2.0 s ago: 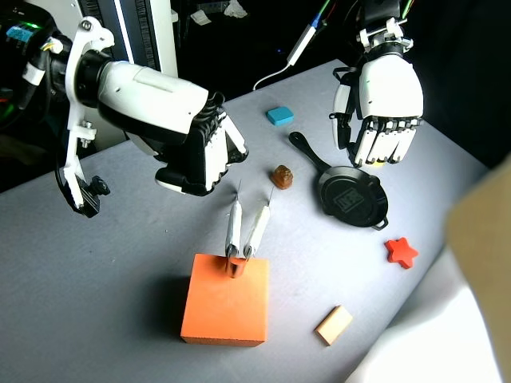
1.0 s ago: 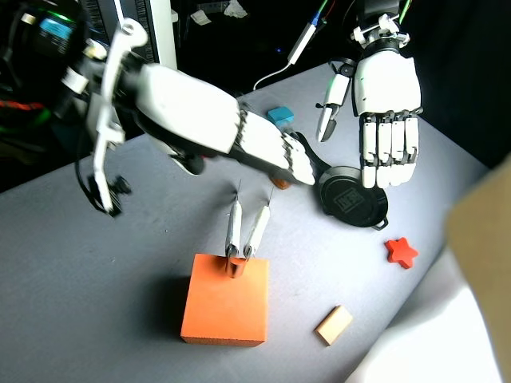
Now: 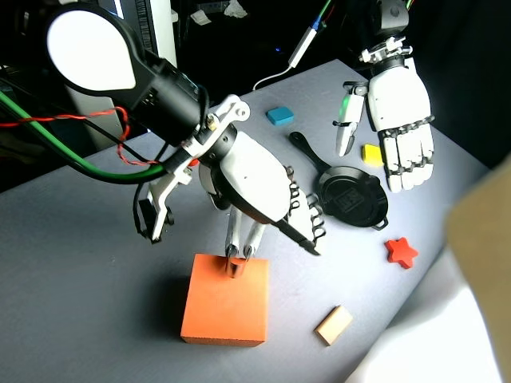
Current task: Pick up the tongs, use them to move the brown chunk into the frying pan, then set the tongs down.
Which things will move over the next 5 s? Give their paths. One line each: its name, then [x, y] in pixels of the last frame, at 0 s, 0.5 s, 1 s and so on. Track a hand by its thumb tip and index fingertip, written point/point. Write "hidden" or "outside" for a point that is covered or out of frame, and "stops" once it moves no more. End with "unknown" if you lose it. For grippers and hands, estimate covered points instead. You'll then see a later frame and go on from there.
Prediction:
white and metal tongs: [246, 230] [246, 230] [246, 230] [246, 230] [246, 230] [247, 225] [248, 213] [249, 200] [250, 188] [249, 175] [248, 164]
left robot hand: [224, 206]/[319, 231] [217, 213]/[306, 241] [218, 226]/[303, 246] [218, 234]/[298, 251] [222, 238]/[290, 251] [226, 235]/[279, 247] [229, 225]/[278, 239] [232, 215]/[277, 231] [232, 203]/[273, 222] [230, 191]/[267, 213] [228, 182]/[261, 205]

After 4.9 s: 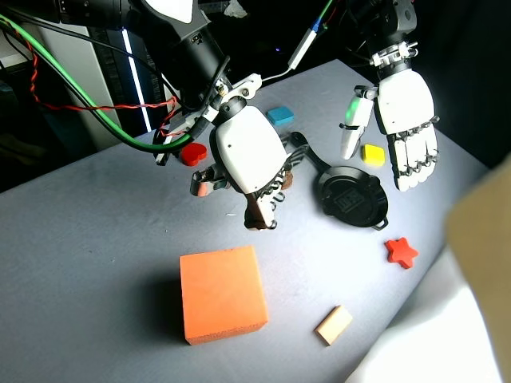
white and metal tongs: [248, 164] [249, 163] [250, 173] [249, 178] [248, 181] [248, 183] [251, 185] [253, 188] [253, 186] stops
left robot hand: [228, 182]/[262, 205] [228, 180]/[259, 203] [229, 189]/[260, 212] [228, 194]/[259, 217] [227, 196]/[256, 218] [229, 199]/[256, 220] [232, 201]/[258, 221] [236, 203]/[259, 222] [237, 200]/[256, 218] [239, 198]/[252, 214] [241, 195]/[249, 210]

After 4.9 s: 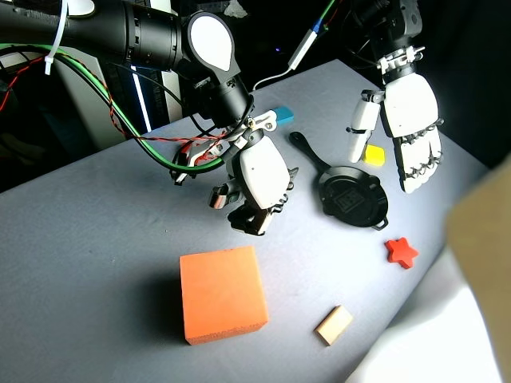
white and metal tongs: [253, 183] [255, 179] [257, 176] [259, 172] [262, 167] [284, 172] [311, 179] [332, 187] [329, 194] [308, 193] [271, 180]
left robot hand: [240, 195]/[249, 211] [242, 193]/[250, 208] [243, 190]/[251, 206] [245, 187]/[253, 203] [248, 185]/[256, 199] [271, 189]/[278, 202] [299, 194]/[306, 206] [320, 200]/[329, 213] [313, 209]/[331, 224] [290, 210]/[317, 229] [252, 197]/[287, 217]
right robot hand: [353, 162]/[408, 191] [353, 162]/[408, 192] [352, 161]/[407, 192] [352, 161]/[407, 192] [352, 161]/[407, 192] [353, 162]/[407, 193] [353, 163]/[408, 195] [359, 168]/[418, 198] [393, 174]/[452, 197] [403, 176]/[460, 196] [376, 167]/[435, 196]

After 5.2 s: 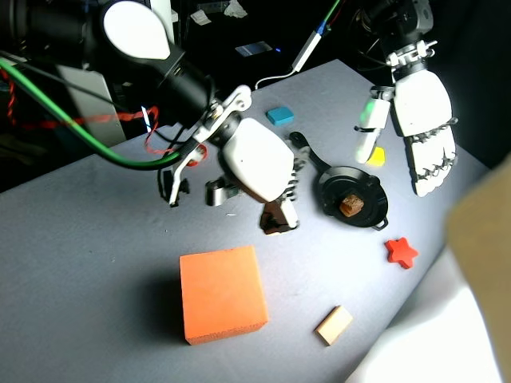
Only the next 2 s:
white and metal tongs: [255, 173] [235, 189] [228, 194] [228, 207] [228, 210]
left robot hand: [235, 190]/[273, 209] [216, 204]/[261, 219] [206, 207]/[268, 225] [200, 201]/[263, 223] [159, 182]/[190, 201]
right robot hand: [360, 162]/[421, 195] [350, 158]/[409, 193] [346, 157]/[404, 194] [342, 157]/[399, 193] [345, 156]/[381, 173]

